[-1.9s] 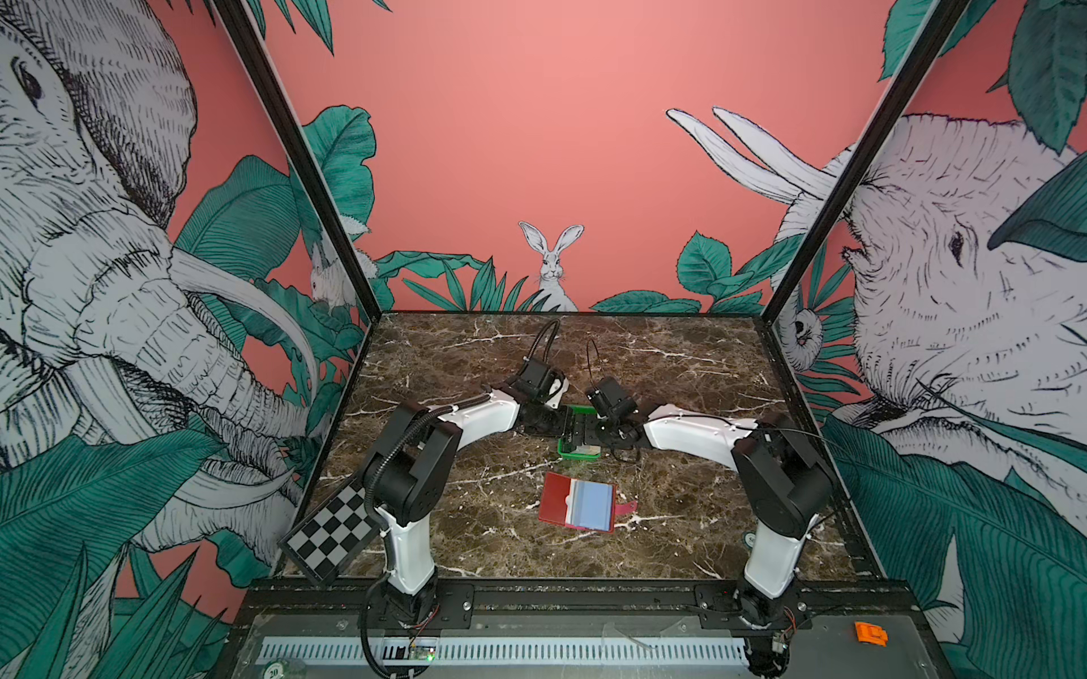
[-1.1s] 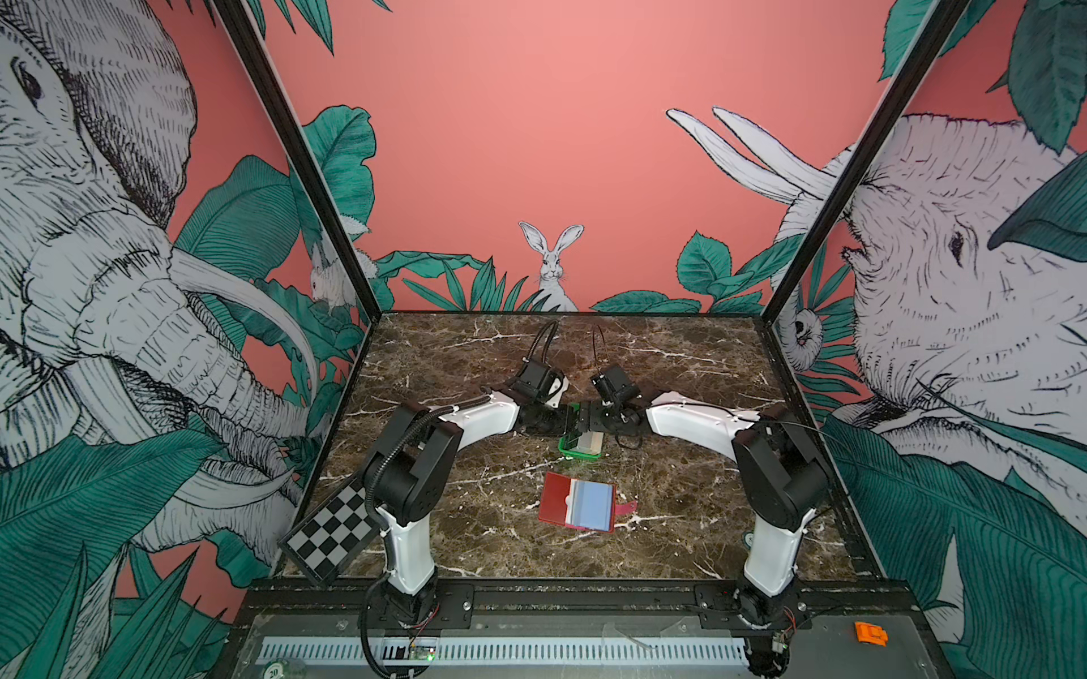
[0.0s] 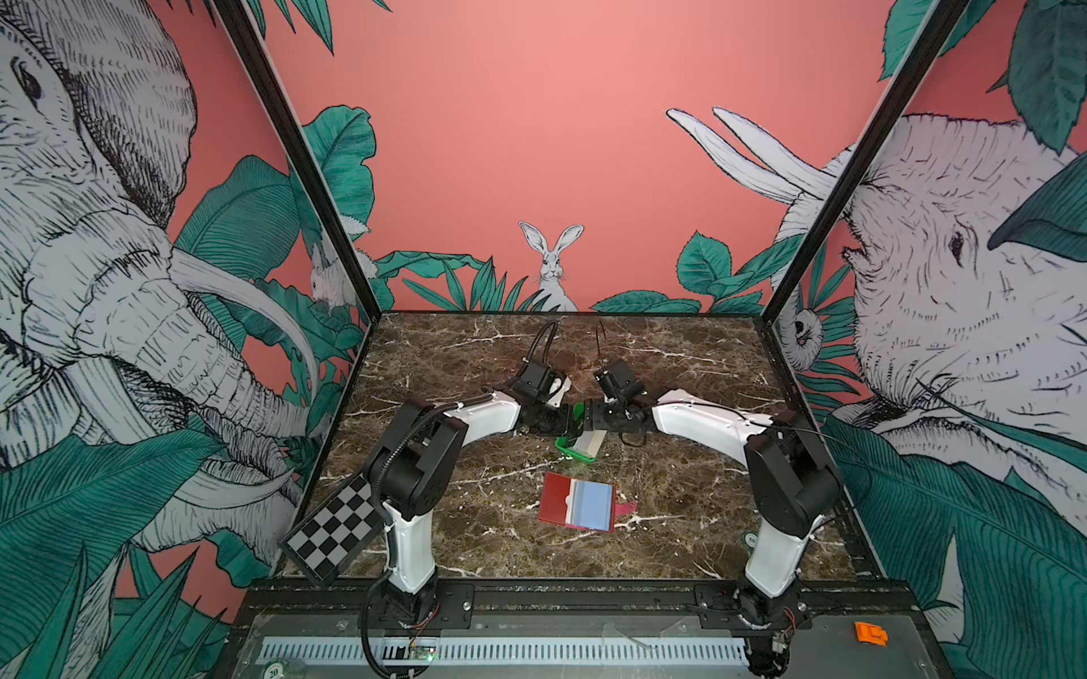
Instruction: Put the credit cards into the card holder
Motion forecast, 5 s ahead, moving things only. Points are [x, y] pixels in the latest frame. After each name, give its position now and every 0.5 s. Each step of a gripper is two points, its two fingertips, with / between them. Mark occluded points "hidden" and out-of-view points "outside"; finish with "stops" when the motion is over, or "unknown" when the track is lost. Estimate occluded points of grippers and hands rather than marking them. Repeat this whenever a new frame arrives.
black VIP credit card: [581, 428] [583, 428] [582, 428] [581, 428] [579, 424] [582, 421] [586, 418] [599, 425] [616, 456] [624, 480] [624, 478]
robot's left gripper: [573, 429]/[577, 429] [573, 429]/[577, 429] [573, 429]/[577, 429] [573, 429]/[577, 429] [569, 425]/[573, 426] [558, 410]/[563, 410] [558, 410]/[563, 410] [558, 412]/[563, 413] [573, 422]/[579, 423] [586, 467]/[593, 469] [595, 465]/[601, 466]
robot's right gripper: [584, 418]/[615, 420] [588, 403]/[595, 404] [589, 409]/[595, 411] [587, 409]/[591, 410] [582, 404]/[583, 405] [572, 398]/[573, 398] [578, 392]/[580, 392] [598, 406]/[599, 406] [615, 431]/[616, 431] [622, 456]/[623, 456] [625, 453]/[625, 453]

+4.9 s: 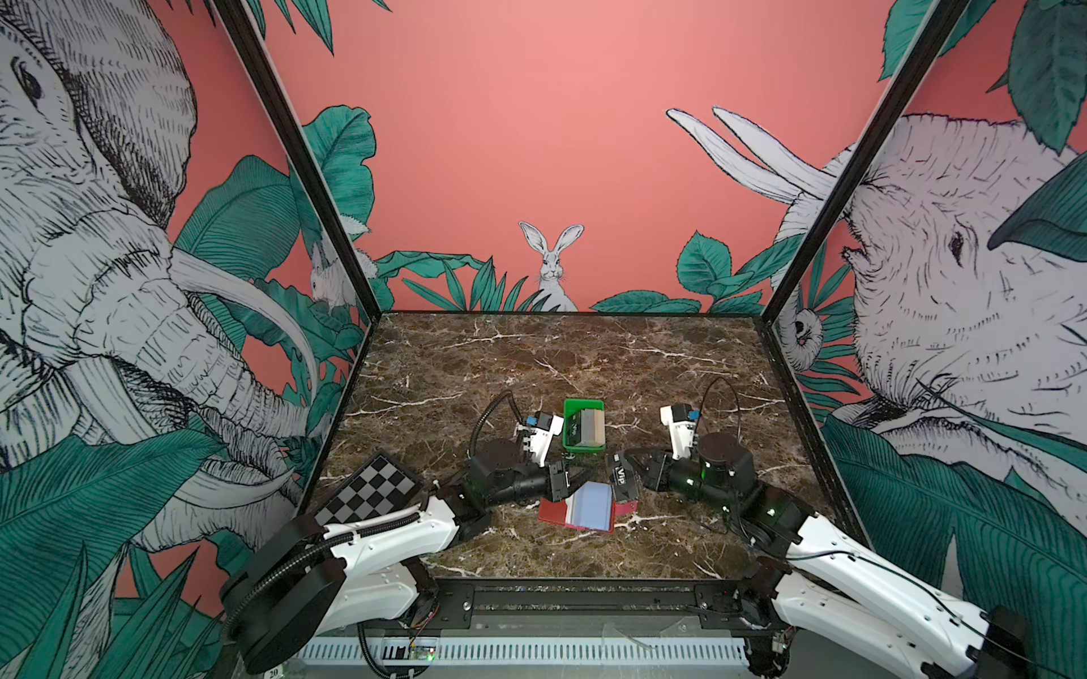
black VIP credit card: [625, 479] [622, 474] [618, 458] [620, 457] [620, 456] [616, 455] [608, 454] [580, 464] [569, 476] [565, 483] [562, 485]
robot's left gripper: [591, 468]/[597, 469] [601, 461]/[607, 464] [601, 454]/[606, 457] [597, 454]/[600, 456] [596, 461]/[599, 463] [601, 461]/[602, 461] [599, 454]/[599, 454] [571, 467]/[572, 467] [561, 484]/[561, 484] stops
robot's right gripper: [624, 454]/[625, 454] [619, 445]/[620, 445] [618, 436]/[619, 436] [623, 436]/[624, 436] [632, 435]/[633, 435] [624, 435]/[625, 435] [620, 435]/[621, 435] [619, 474]/[626, 476] [618, 506]/[624, 507] stops

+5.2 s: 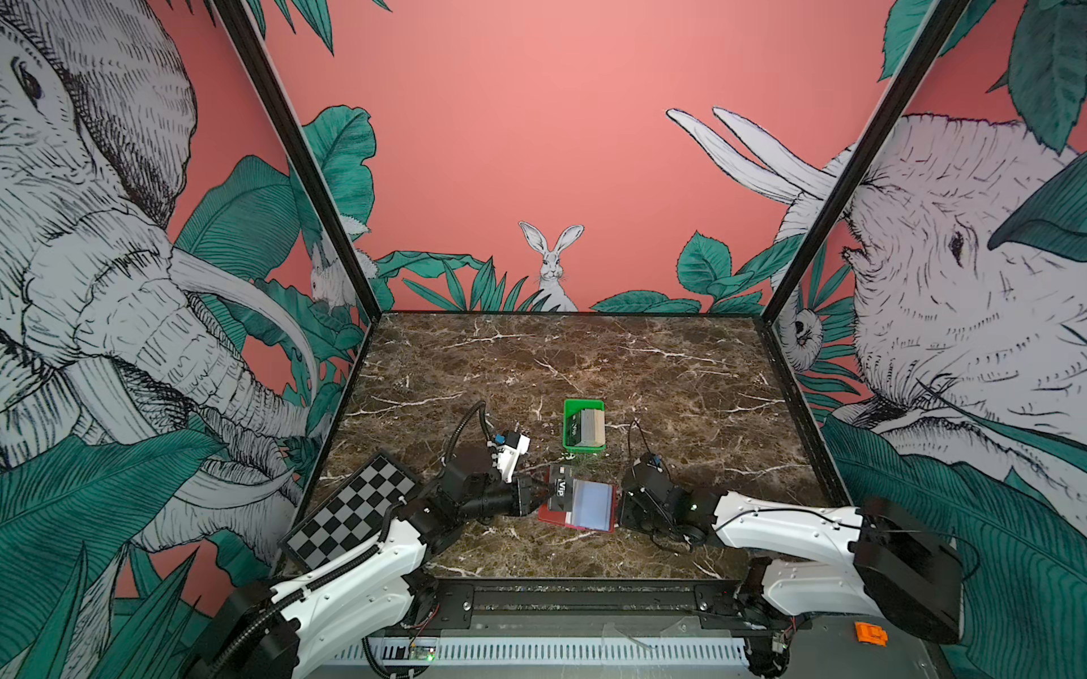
robot's right gripper: [616, 510]/[623, 513] [619, 501]/[625, 502] [610, 495]/[615, 495] [612, 490]/[617, 490] [606, 509]/[612, 510] [603, 506]/[606, 506] stops

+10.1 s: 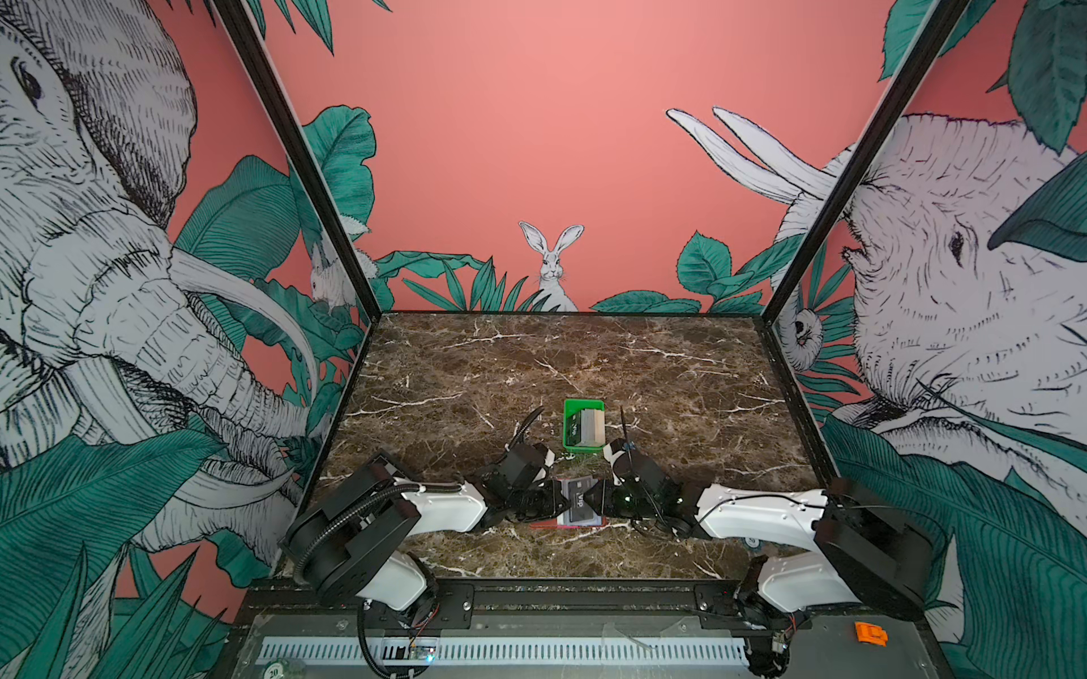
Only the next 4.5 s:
black VIP credit card: [581, 501] [575, 498] [560, 499] [552, 501] stops
robot's left gripper: [569, 506]/[569, 506] [557, 491]/[560, 490] [537, 478]/[541, 478] [532, 488]/[536, 487] [535, 485]/[540, 485] [554, 456]/[560, 456] [571, 421]/[577, 421] stops
robot's right gripper: [583, 498]/[590, 499] [570, 495]/[580, 496] [547, 495]/[558, 495] [555, 492]/[567, 491] [573, 483]/[611, 480] [594, 455]/[635, 452] [601, 433]/[641, 434] [592, 416]/[629, 421] [584, 418]/[620, 422] [580, 419]/[616, 424]

